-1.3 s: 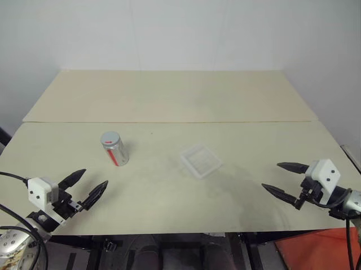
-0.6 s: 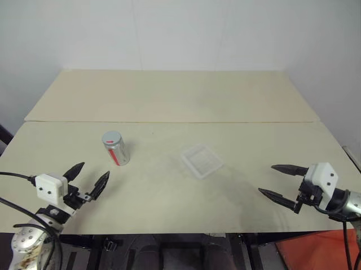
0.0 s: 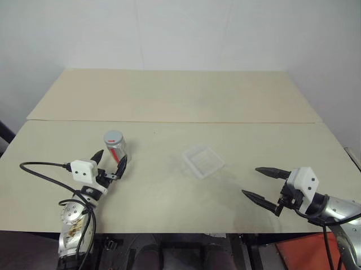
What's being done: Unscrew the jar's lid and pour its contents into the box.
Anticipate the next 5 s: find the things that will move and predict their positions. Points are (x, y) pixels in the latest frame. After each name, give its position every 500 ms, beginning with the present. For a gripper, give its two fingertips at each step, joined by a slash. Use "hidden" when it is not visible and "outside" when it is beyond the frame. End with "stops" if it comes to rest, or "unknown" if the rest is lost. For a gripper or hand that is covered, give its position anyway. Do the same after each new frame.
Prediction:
silver jar with red stripe: (118, 148) (128, 147) (138, 146) (157, 149) (169, 150) (182, 152) (180, 151) (177, 151) (177, 148) stops
grey lid with red mark: (113, 137) (124, 135) (135, 134) (156, 137) (169, 139) (183, 141) (183, 141) (180, 140) (179, 136) stops
left gripper: (104, 150)/(126, 155) (116, 147)/(137, 151) (129, 144)/(147, 147) (151, 144)/(167, 149) (164, 145)/(178, 153) (177, 146)/(190, 156) (177, 145)/(190, 154) (173, 145)/(186, 154) (171, 141)/(185, 152) stops
right gripper: (255, 169)/(241, 190) (244, 160)/(229, 180) (233, 151)/(217, 170) (213, 138)/(196, 157) (200, 131)/(183, 150) (188, 124)/(170, 144) (178, 137)/(175, 139) (183, 126)/(170, 144) (187, 125)/(171, 147) (183, 126)/(168, 148) (182, 125)/(168, 143)

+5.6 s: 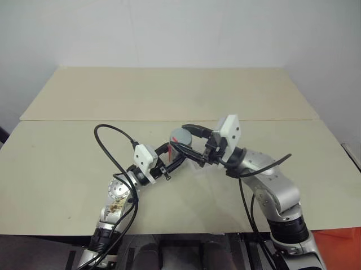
silver jar with red stripe: (180, 147) (186, 161) (189, 157) (185, 150) (182, 142) (182, 141) (184, 146) (191, 152) stops
grey lid with red mark: (181, 136) (188, 150) (191, 146) (186, 138) (183, 131) (183, 130) (186, 134) (192, 141) stops
left gripper: (174, 142)/(188, 154) (181, 153)/(198, 168) (183, 149)/(200, 165) (179, 142)/(195, 156) (175, 136)/(189, 150) (175, 135)/(189, 150) (178, 139)/(193, 154) (185, 144)/(201, 159) stops
right gripper: (182, 126)/(170, 142) (180, 138)/(184, 162) (178, 135)/(186, 164) (198, 110)/(191, 141) (188, 112)/(169, 134) (186, 116)/(170, 135) (186, 123)/(176, 143) (186, 130)/(187, 153) (185, 131)/(194, 157) (192, 128)/(203, 160) (181, 122)/(179, 154)

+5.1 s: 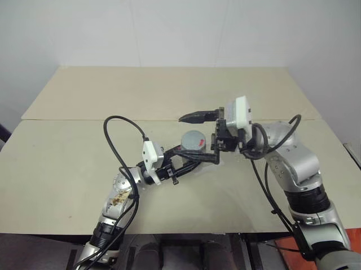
right gripper: (178, 120)/(173, 152) (189, 120)/(182, 150) (201, 122)/(194, 152) (198, 125)/(192, 156) (181, 122)/(173, 151) (192, 122)/(184, 150) (204, 123)/(195, 150) (213, 123)/(205, 151) (197, 133)/(192, 160) (191, 130)/(184, 160) (182, 128)/(175, 156)

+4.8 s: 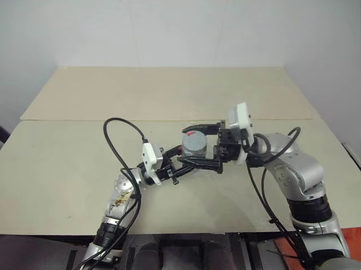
grey lid with red mark: (194, 140) (196, 141) (195, 139) (194, 138) (193, 139) (194, 139) (195, 139) (196, 139) (196, 141) (197, 141) (203, 128)
left gripper: (187, 145)/(202, 159) (188, 145)/(204, 160) (187, 144)/(202, 159) (186, 144)/(201, 157) (185, 144)/(201, 157) (186, 144)/(202, 157) (187, 144)/(202, 158) (187, 144)/(203, 158) (187, 146)/(204, 159) (189, 149)/(205, 163) (190, 152)/(206, 167)
right gripper: (182, 131)/(177, 159) (180, 124)/(172, 151) (191, 125)/(183, 151) (202, 125)/(194, 150) (209, 126)/(201, 152) (202, 127)/(195, 154) (192, 126)/(185, 150) (192, 128)/(186, 148) (192, 129)/(187, 150) (191, 129)/(189, 150) (197, 117)/(195, 135)

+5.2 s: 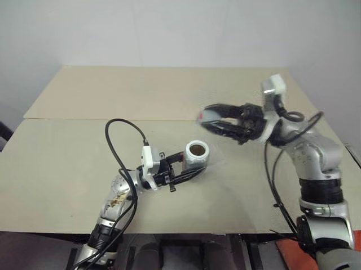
silver jar with red stripe: (196, 158) (173, 141) (167, 133) (184, 125) (206, 116) (212, 121) (200, 111) (168, 120) (153, 140) (151, 144) (147, 145)
grey lid with red mark: (209, 118) (256, 173) (252, 181) (253, 183) (257, 185) (259, 184) (258, 183) (252, 180) (251, 181) (252, 181) (249, 179)
small brown pellet: hidden hidden hidden hidden hidden (205, 157) (203, 161) (199, 160) (199, 161) stops
left gripper: (190, 152)/(206, 167) (167, 137)/(182, 148) (161, 129)/(176, 138) (183, 121)/(193, 128) (210, 113)/(216, 118) (216, 117)/(222, 123) (202, 103)/(203, 115) (161, 117)/(177, 122) (148, 136)/(162, 140) (142, 138)/(164, 145) (131, 151)/(153, 161)
right gripper: (204, 107)/(200, 124) (255, 167)/(244, 174) (252, 175)/(237, 184) (247, 167)/(231, 183) (240, 162)/(225, 182) (241, 163)/(226, 182) (240, 160)/(225, 179) (236, 159)/(221, 177) (231, 160)/(217, 178) stops

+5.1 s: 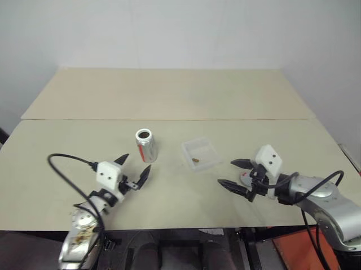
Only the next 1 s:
left gripper: (129, 154)/(151, 164) (111, 158)/(123, 183) (114, 169)/(124, 195)
right gripper: (230, 163)/(217, 181) (279, 171)/(271, 196) (270, 174)/(265, 202)

